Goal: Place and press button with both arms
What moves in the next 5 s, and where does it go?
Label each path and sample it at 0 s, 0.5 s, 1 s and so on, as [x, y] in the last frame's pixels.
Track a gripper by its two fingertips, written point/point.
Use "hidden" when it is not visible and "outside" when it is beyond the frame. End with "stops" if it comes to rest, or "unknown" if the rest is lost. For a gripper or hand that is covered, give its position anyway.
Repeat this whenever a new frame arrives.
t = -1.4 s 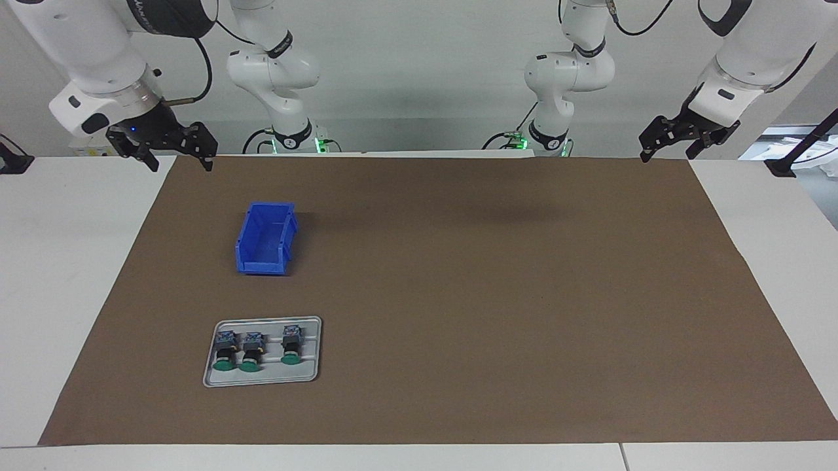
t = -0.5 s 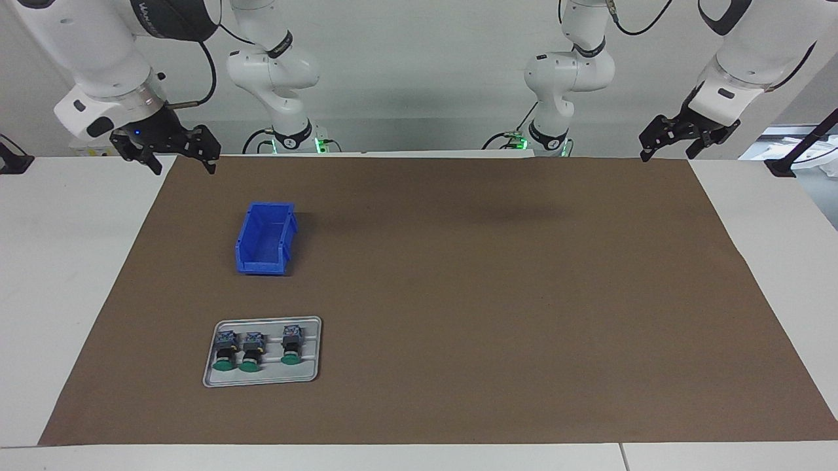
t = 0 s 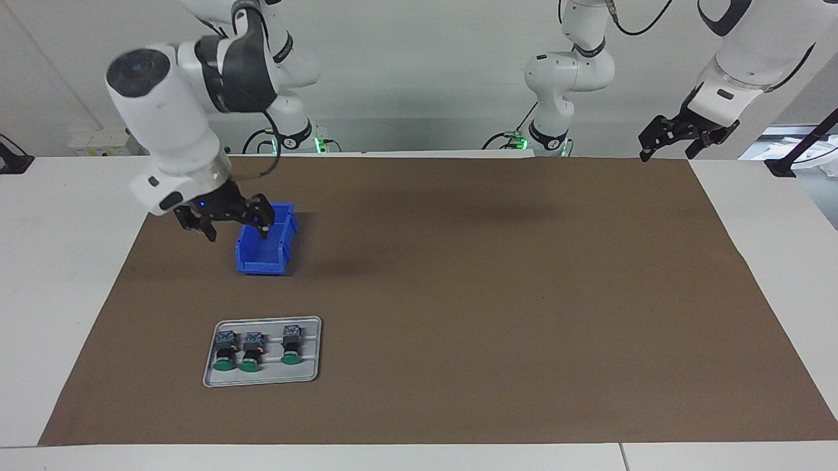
green push button: [292, 344] [292, 344] [292, 344] [292, 344] [291, 341] [334, 312] [374, 289] [399, 279] [425, 269] stops
robot's right gripper: [215, 237]/[263, 235] [257, 319]/[300, 318] [269, 341]/[310, 339] [278, 340]/[312, 339] [283, 334]/[300, 334] [314, 305]/[330, 307] [389, 269]/[404, 275] [429, 255]/[438, 266] [432, 261]/[436, 274] [432, 262]/[434, 275] [437, 251]/[442, 278]

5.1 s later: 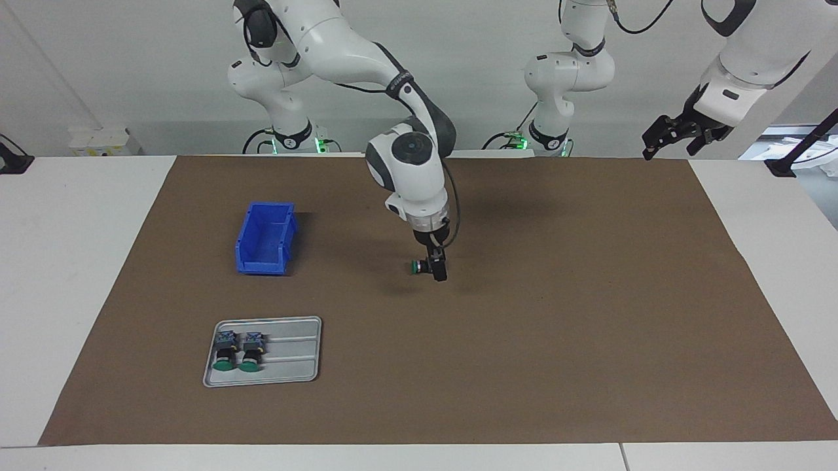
robot's left gripper: [649, 156]/[690, 151] [644, 162]/[679, 148] [605, 179]/[633, 157] [556, 206]/[576, 178] [513, 237]/[526, 207] [481, 249]/[489, 218] [442, 260]/[444, 228] [431, 275]/[431, 243] [424, 280]/[423, 249] [420, 281]/[419, 255] [422, 281]/[421, 258]
robot's right gripper: [436, 249]/[441, 279] [348, 236]/[351, 268] [243, 197]/[260, 224] [179, 169]/[219, 184] [156, 173]/[202, 175] [168, 175]/[216, 175] [173, 176]/[221, 176] [169, 168]/[217, 167] stops

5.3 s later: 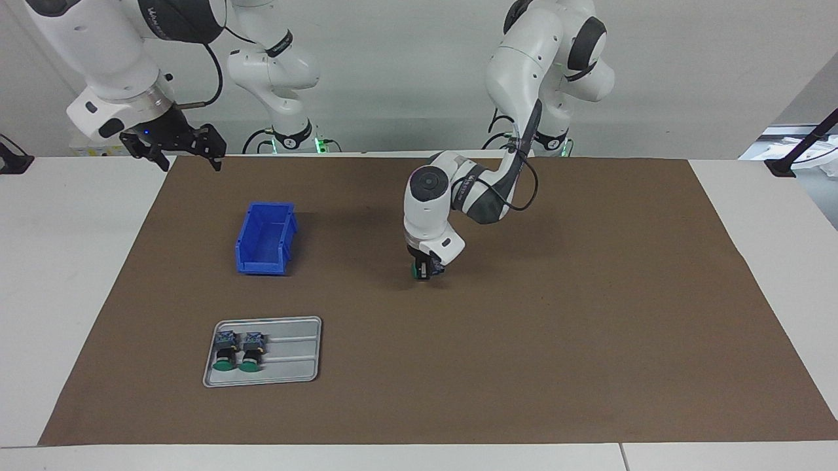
green push button: [428, 268] [428, 268] [437, 269] [452, 263] [452, 260] [450, 257] [452, 254] [458, 254] [465, 253] [461, 251] [449, 254]
robot's left gripper: [421, 279]/[420, 262] [419, 276]/[419, 265] [427, 278]/[426, 267] [443, 270]/[442, 259] [446, 269]/[445, 258] [437, 261]/[439, 250] [437, 255]/[439, 244] [450, 259]/[450, 248] [459, 258]/[459, 248] [454, 257]/[453, 246] [447, 258]/[445, 248]

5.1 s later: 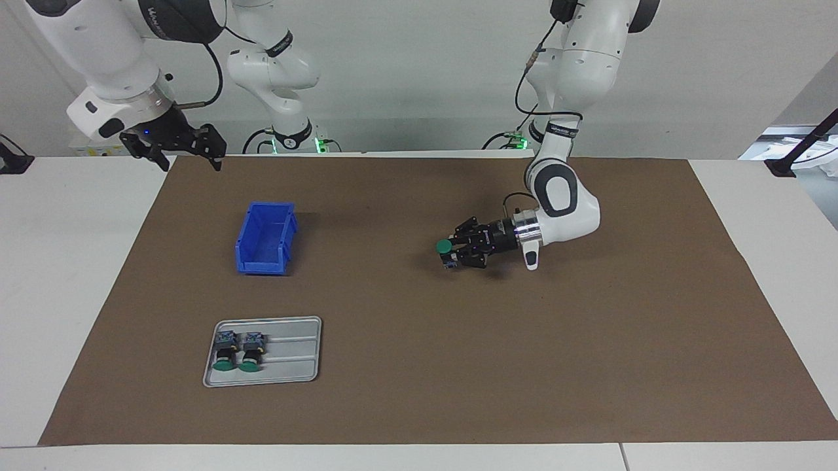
robot's left gripper: [444, 258]/[442, 248] [439, 258]/[437, 248] [438, 263]/[436, 253] [437, 263]/[435, 253] [437, 263]/[435, 253] [437, 265]/[435, 255] [436, 265]/[434, 255] [442, 272]/[436, 246] [444, 272]/[437, 243] [452, 260]/[447, 230] [484, 254]/[480, 225]

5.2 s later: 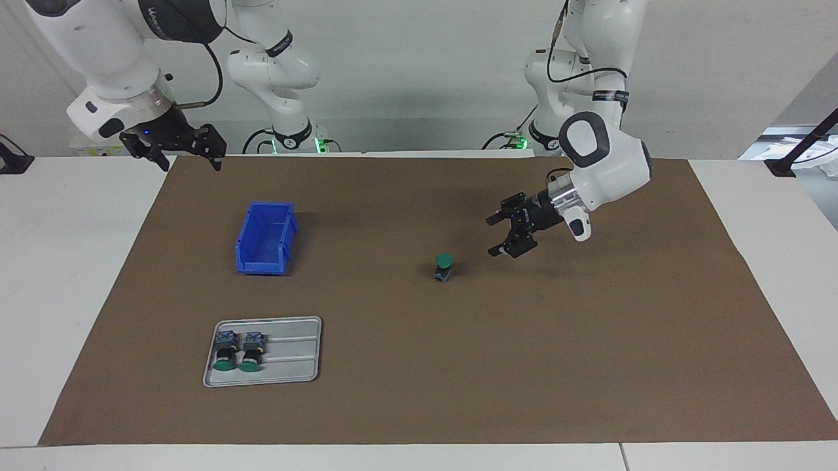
robot's left gripper: [492, 253]/[489, 225] [508, 246]/[513, 219] [513, 239]/[531, 216] [497, 231]/[523, 216] [481, 225]/[508, 220] [465, 238]/[471, 237] [453, 249]/[453, 249] [447, 258]/[447, 258] [445, 264]/[446, 264] stops

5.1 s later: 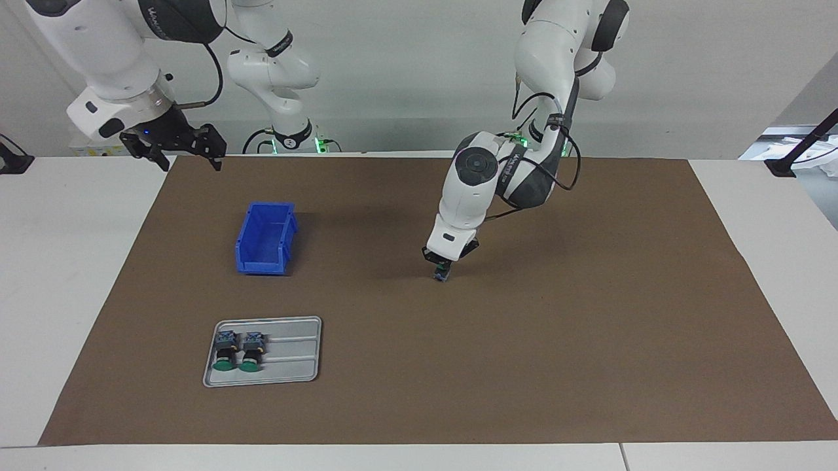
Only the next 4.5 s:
robot's left gripper: [445, 266]/[445, 265] [453, 261]/[462, 258] [487, 257]/[519, 243] [559, 239]/[595, 228] [625, 200]/[662, 192] [649, 171]/[687, 165] [652, 165]/[691, 160] stops
robot's right gripper: [169, 167]/[217, 167] [169, 167]/[217, 167] [170, 167]/[218, 167] [212, 176]/[259, 173] [340, 210]/[382, 220] [430, 246]/[466, 259] [427, 257]/[460, 270] [424, 261]/[455, 272] [429, 266]/[455, 274] [435, 263]/[448, 267]

